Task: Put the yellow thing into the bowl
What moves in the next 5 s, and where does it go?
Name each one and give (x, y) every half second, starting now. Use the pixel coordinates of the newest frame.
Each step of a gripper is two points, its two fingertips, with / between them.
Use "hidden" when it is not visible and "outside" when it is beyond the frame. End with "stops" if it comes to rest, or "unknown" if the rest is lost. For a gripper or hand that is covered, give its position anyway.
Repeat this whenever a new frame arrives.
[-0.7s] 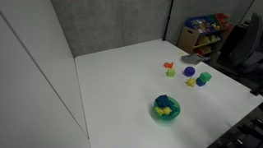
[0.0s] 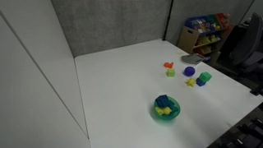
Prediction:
gripper: outside outside/(250, 40) (233, 50)/(218, 49) (219, 60)/(205, 59) (218, 61)/(204, 60) (207, 66)/(195, 67) (202, 72)/(191, 73) (201, 78)/(190, 80) (198, 81)/(187, 83) (196, 81)/(188, 82) (194, 80)/(189, 81)

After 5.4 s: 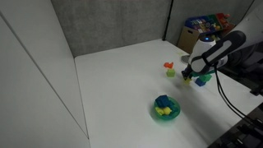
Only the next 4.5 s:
yellow spiky toy: (187, 81) (187, 81) (188, 87) (190, 98) (187, 107) (181, 109) (175, 111) stops
gripper: (190, 79)/(185, 80) (187, 76)/(183, 77) (191, 84)/(187, 85) (193, 96)/(189, 97) (189, 104)/(186, 106) (182, 106)/(179, 108) (179, 101)/(173, 105) (182, 88)/(173, 92) (192, 71)/(182, 74) (211, 55)/(200, 59)

